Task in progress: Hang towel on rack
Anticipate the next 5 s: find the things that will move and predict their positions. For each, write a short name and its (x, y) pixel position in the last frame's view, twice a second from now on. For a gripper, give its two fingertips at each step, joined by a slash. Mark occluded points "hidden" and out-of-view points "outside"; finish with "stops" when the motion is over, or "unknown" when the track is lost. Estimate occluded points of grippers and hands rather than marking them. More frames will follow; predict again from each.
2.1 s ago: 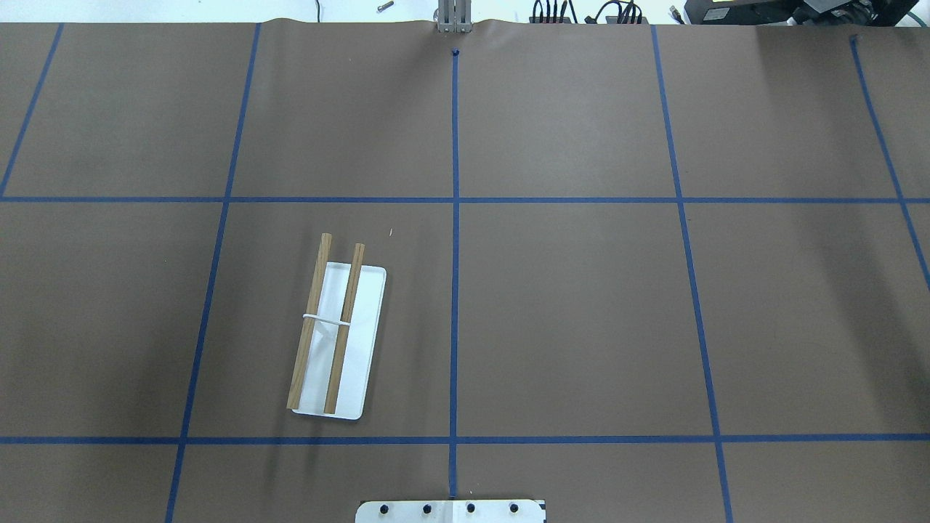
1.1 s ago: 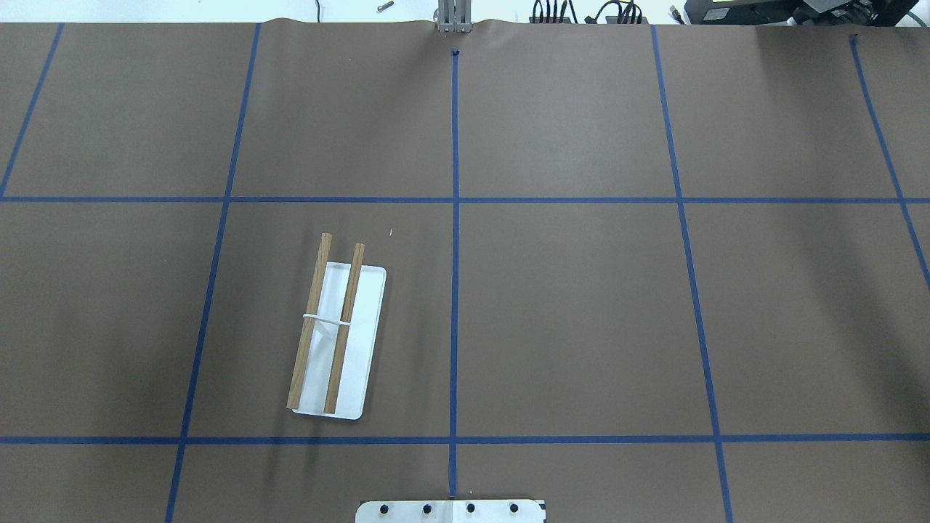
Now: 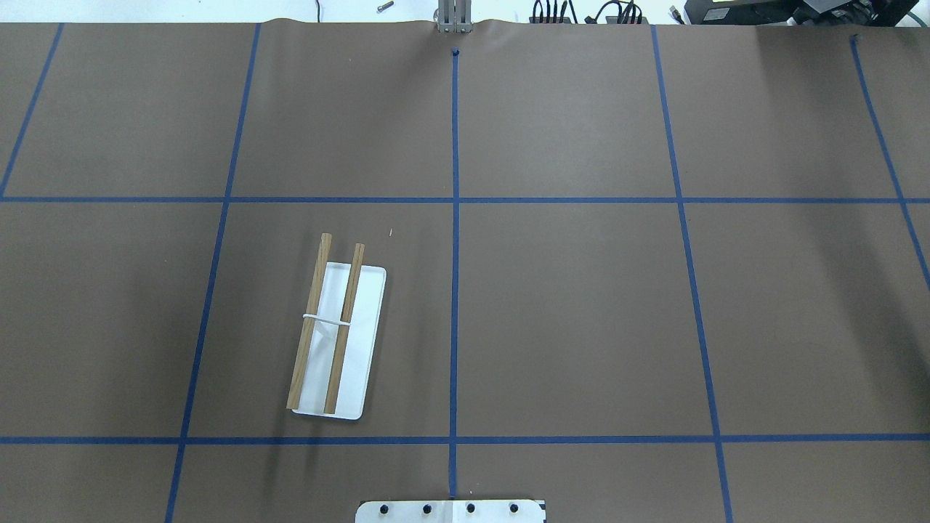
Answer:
grey and blue towel: hidden hidden hidden hidden hidden hidden hidden hidden hidden (893, 117) (800, 99)
robot's left gripper: outside outside outside outside outside outside outside outside outside outside (15, 47)/(67, 48)
robot's right gripper: outside outside outside outside outside outside outside outside outside outside (860, 29)/(861, 29)

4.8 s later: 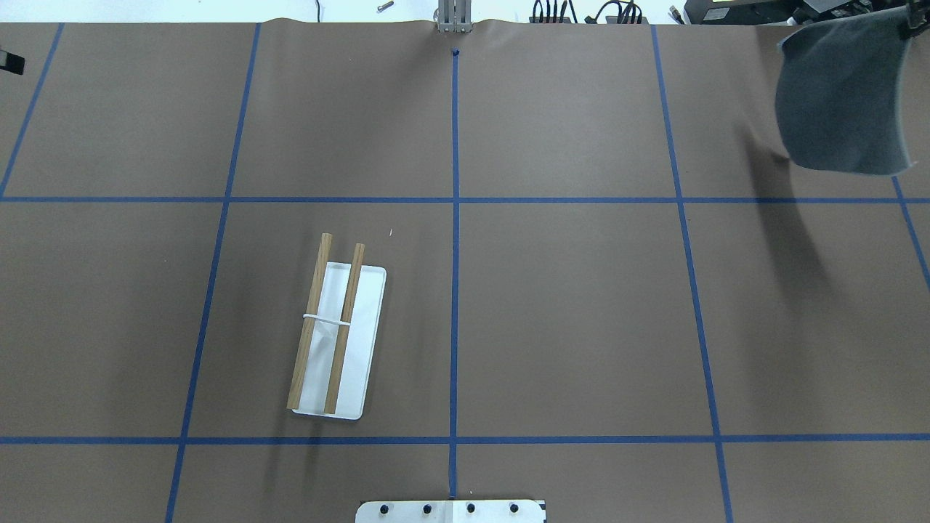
grey and blue towel: (843, 96) (717, 106) (640, 100) (588, 113) (543, 136) (501, 158) (471, 183) (466, 185) (471, 181) (475, 178) (483, 176)
robot's left gripper: outside/(22, 67) (118, 45)/(165, 25) (284, 105)/(327, 75) (368, 148)/(408, 106) (411, 164)/(449, 110) (432, 166)/(465, 107) (436, 157)/(465, 96) (436, 161)/(461, 109) (434, 163)/(460, 110) (441, 172)/(466, 121) (453, 171)/(470, 139)
robot's right gripper: (907, 32)/(909, 32) (770, 27)/(771, 27) (666, 21)/(667, 22) (609, 13)/(610, 14) (548, 52)/(549, 53) (506, 93)/(507, 93) (474, 118)/(476, 118) (472, 114)/(474, 114) (473, 111)/(475, 111) (474, 105)/(475, 105) (475, 101)/(477, 101)

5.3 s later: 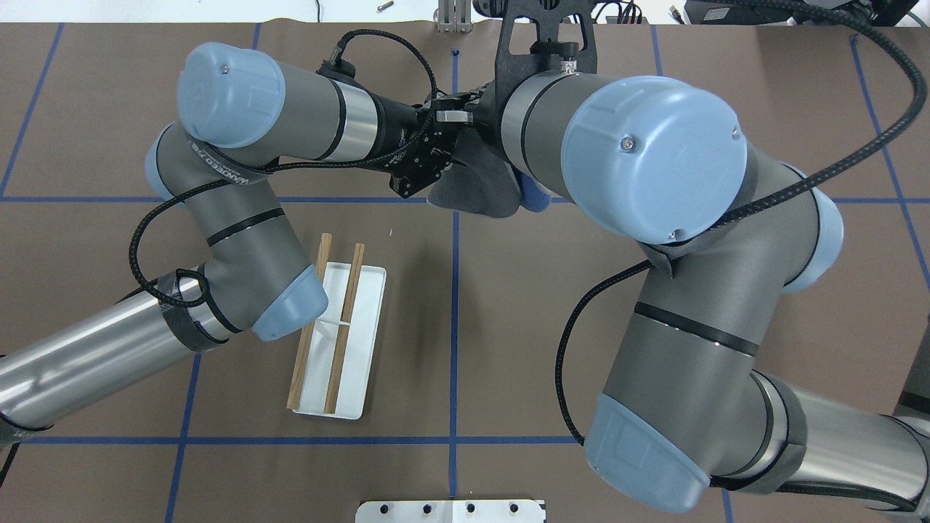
grey and blue towel: (487, 174) (479, 169) (472, 164) (428, 157) (396, 198) (345, 252) (321, 276) (322, 279) (327, 277) (322, 275) (318, 272)
robot's left gripper: (464, 160)/(468, 153) (467, 155)/(467, 154) (458, 136)/(459, 135) (426, 107)/(427, 105) (397, 153)/(397, 152) (358, 218)/(359, 217) (307, 270)/(308, 269) (312, 283)/(312, 283) (313, 281)/(315, 281) (283, 263)/(318, 267) (265, 235)/(309, 238)
robot's right gripper: (476, 100)/(477, 100) (469, 101)/(488, 100) (454, 107)/(526, 113) (517, 104)/(589, 113) (608, 80)/(675, 82) (698, 57)/(761, 49) (823, 59)/(883, 40) (858, 57)/(919, 37) stops

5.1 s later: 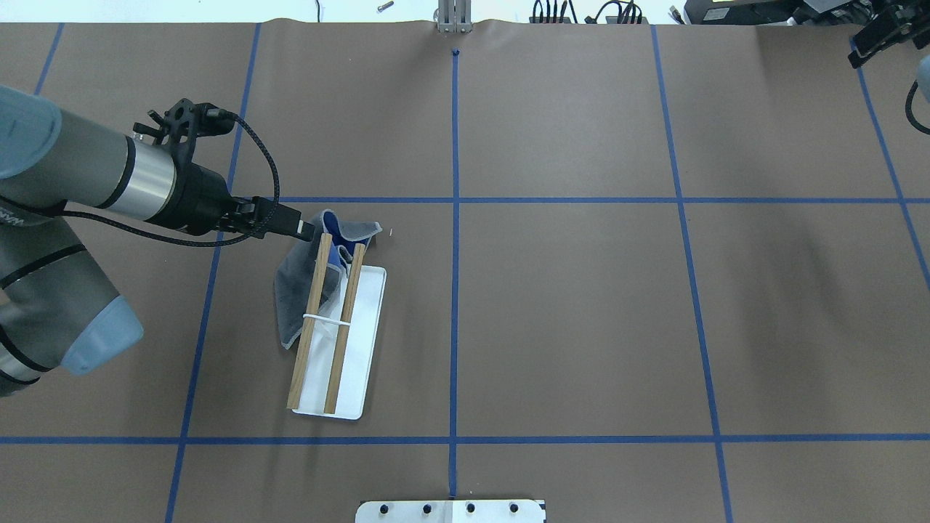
grey and blue towel: (317, 272) (317, 272) (317, 272) (317, 272) (318, 273) (322, 264) (308, 218) (294, 227) (305, 277) (322, 299) (336, 307)
robot's left gripper: (267, 232)/(311, 235) (270, 228)/(316, 230) (290, 201)/(340, 199) (296, 196)/(345, 195) (315, 222)/(351, 223) (328, 219)/(329, 219) (297, 178)/(298, 178) (272, 182)/(274, 182) (308, 282)/(310, 282) (339, 335)/(343, 336) (336, 314)/(382, 319)
robot's right gripper: (860, 62)/(920, 44) (863, 66)/(922, 48) (864, 68)/(923, 50) (864, 68)/(924, 51) (866, 71)/(925, 54) (866, 70)/(925, 53) (885, 62)/outside (912, 62)/outside stops

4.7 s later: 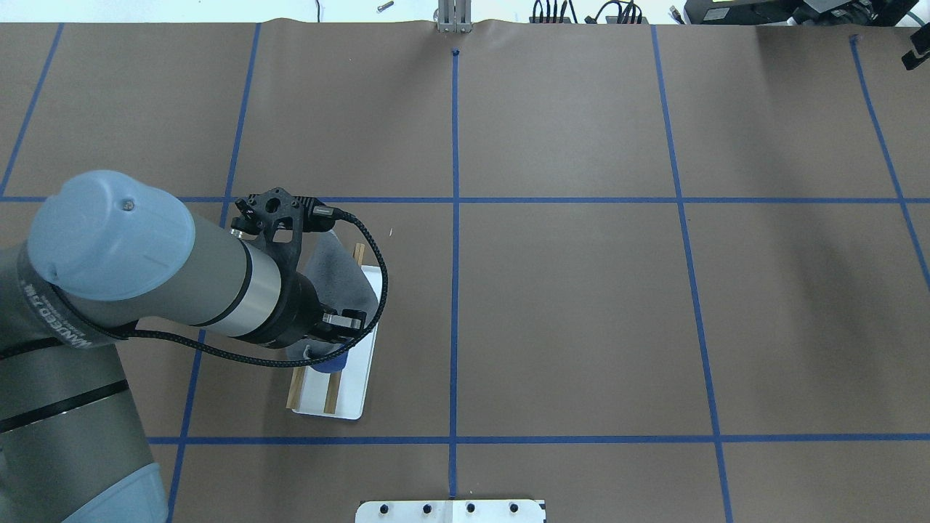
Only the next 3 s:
robot's left gripper: (340, 334)/(356, 336) (317, 279)/(378, 284) (203, 151)/(265, 169) outside/(34, 76) outside outside outside
robot's right gripper: (915, 64)/outside (925, 65)/outside outside outside outside outside outside

